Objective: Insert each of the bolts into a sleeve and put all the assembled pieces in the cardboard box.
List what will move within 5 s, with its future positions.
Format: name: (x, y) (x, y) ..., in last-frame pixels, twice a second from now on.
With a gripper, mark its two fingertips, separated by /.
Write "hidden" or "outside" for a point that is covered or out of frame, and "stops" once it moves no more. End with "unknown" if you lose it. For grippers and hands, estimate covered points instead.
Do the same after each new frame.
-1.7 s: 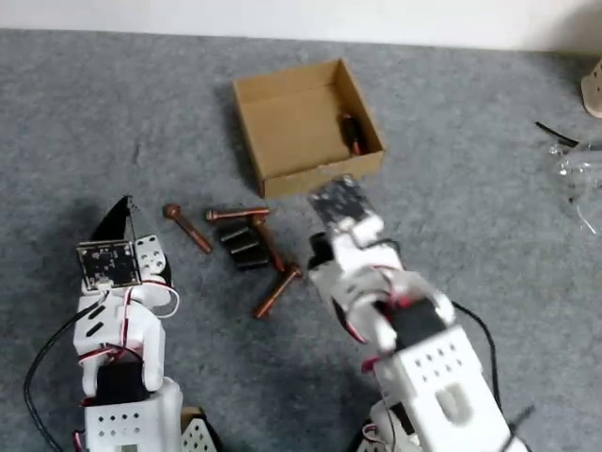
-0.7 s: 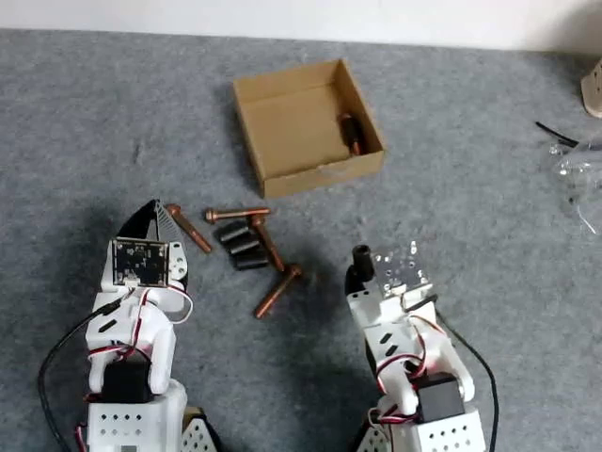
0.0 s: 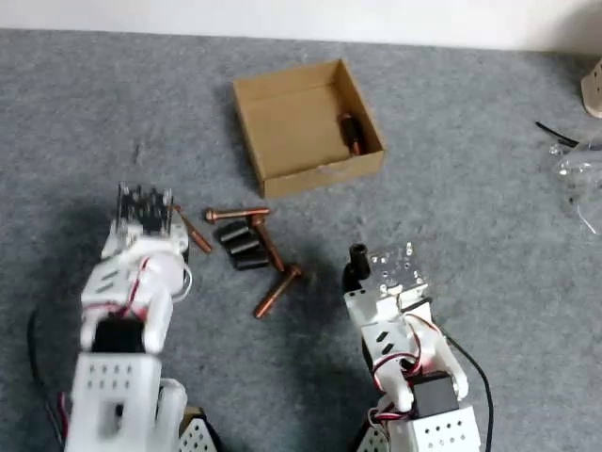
copper bolt: (187, 228) (187, 228) (187, 228) (187, 228) (187, 228) (187, 228) (187, 228) (186, 229) (183, 229) (181, 230) (166, 224)
left gripper: (153, 201)/(161, 202) (163, 214)/(177, 210) (171, 225)/(191, 218) (174, 229)/(195, 220) (177, 232)/(198, 221) (179, 233)/(196, 222) (181, 233)/(194, 224) (180, 232)/(191, 224) (176, 230)/(188, 224) (173, 229)/(185, 223) (157, 220)/(170, 214)

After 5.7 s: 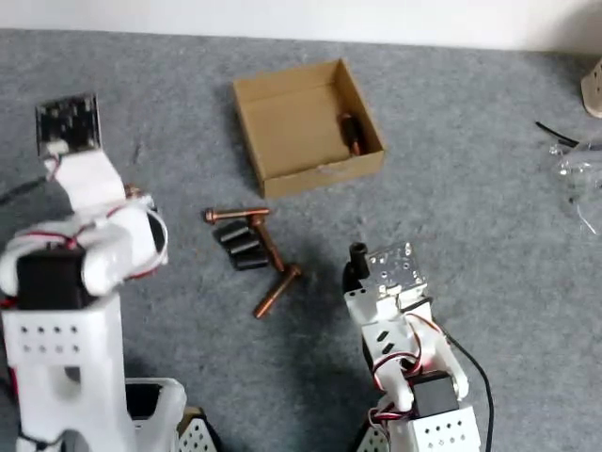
black sleeve: (359, 260) (359, 260) (359, 260) (353, 260) (323, 263) (302, 279) (301, 275) (300, 273) (306, 268) stops
copper bolt: (141, 213) (162, 206) (183, 200) (203, 194) (232, 202) (262, 222) (271, 227) (272, 231) (276, 234) (293, 248) (274, 231)
left gripper: (132, 204)/(146, 199) (153, 199)/(169, 194) (175, 194)/(192, 189) (195, 187)/(214, 181) (223, 194)/(242, 189) (251, 216)/(270, 212) (261, 220)/(277, 216) (262, 223)/(279, 219) (265, 228)/(281, 223) (284, 241)/(301, 237) (264, 225)/(280, 220)
right gripper: (350, 264)/(369, 258) (350, 264)/(369, 258) (350, 264)/(369, 258) (344, 264)/(362, 257) (313, 268)/(331, 258) (292, 285)/(309, 273) (291, 281)/(308, 268) (291, 278)/(308, 266) (295, 274)/(313, 262) stops

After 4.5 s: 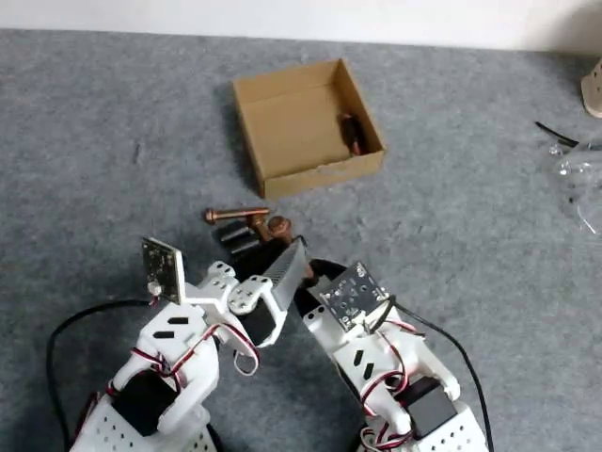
copper bolt: (293, 248) (274, 231) (279, 235) (280, 236) (282, 240) (285, 245) (288, 250) (289, 254) (291, 259) (296, 263) (307, 264)
left gripper: (284, 241)/(301, 237) (264, 225)/(280, 220) (270, 229)/(287, 224) (271, 230)/(288, 225) (273, 233)/(290, 229) (276, 238)/(293, 233) (279, 242)/(295, 237) (281, 246)/(297, 242) (283, 251)/(299, 246) (272, 247)/(286, 243) (241, 232)/(252, 228)

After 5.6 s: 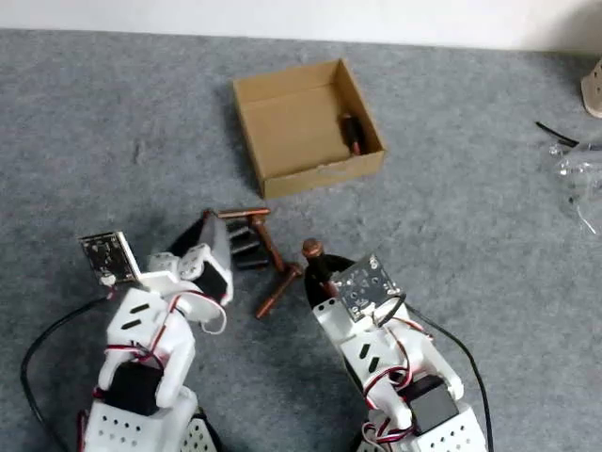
black sleeve: (319, 266) (333, 258) (334, 257) (332, 252) (332, 200) (342, 153) hidden hidden hidden hidden hidden
copper bolt: (320, 266) (334, 257) (335, 257) (334, 251) (332, 199) (342, 152) (344, 117) (338, 122) (333, 134) (338, 138) (338, 138)
right gripper: (309, 268)/(326, 258) (322, 259)/(340, 250) (323, 258)/(341, 249) (322, 253)/(341, 245) (322, 203)/(340, 197) (333, 156)/(351, 151) (335, 120)/(353, 114) (330, 124)/(347, 119) (325, 136)/(343, 130) (325, 136)/(346, 129) (328, 129)/(352, 122)

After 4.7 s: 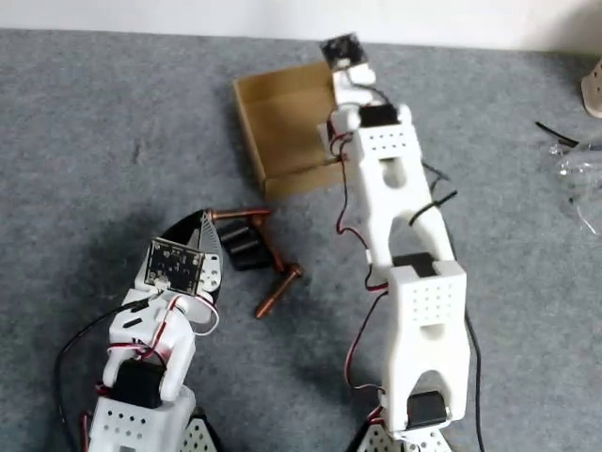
left gripper: (202, 210)/(207, 211) (202, 210)/(207, 211) (196, 209)/(201, 210) (186, 207)/(191, 208) (173, 203)/(178, 204) (161, 199)/(165, 200) stops
right gripper: (325, 135)/(347, 128) (329, 125)/(355, 118) (306, 180)/(329, 166) (291, 222)/(310, 204) (282, 255)/(294, 236) (272, 287)/(279, 267) (274, 293)/(284, 277) (279, 291)/(296, 283) (284, 290)/(307, 288) (286, 287)/(307, 289) (289, 279)/(311, 283)

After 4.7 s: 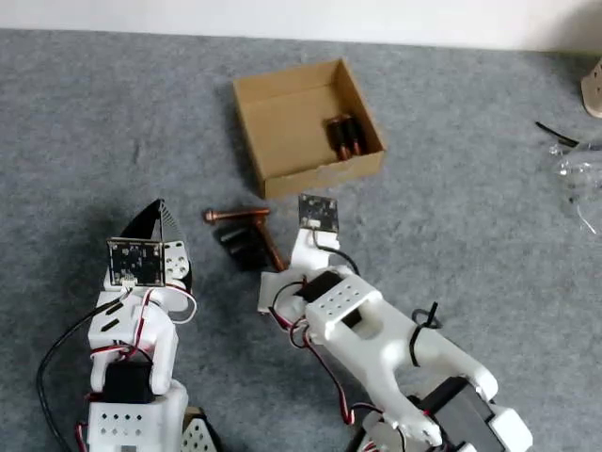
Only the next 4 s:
copper bolt: (278, 290) (284, 287) (289, 286) hidden hidden hidden (261, 322) stops
copper bolt: (268, 243) (269, 243) (270, 243) (264, 246) (257, 250) stops
black sleeve: (251, 260) (251, 260) (251, 260) hidden hidden hidden hidden hidden (220, 266)
left gripper: (158, 199)/(163, 200) (158, 199)/(163, 200) (158, 199)/(163, 200) (146, 200)/(151, 201) (128, 202)/(133, 202) (128, 202)/(133, 202) (119, 202)/(123, 202) (98, 207)/(103, 207) (48, 213)/(53, 212)
right gripper: (287, 284)/(309, 288) (291, 276)/(312, 280) (293, 269)/(315, 274) (269, 284)/(290, 280) (244, 301)/(262, 287) (255, 295)/(270, 279) (237, 277)/(247, 257) (229, 267)/(236, 247) (235, 267)/(241, 247)

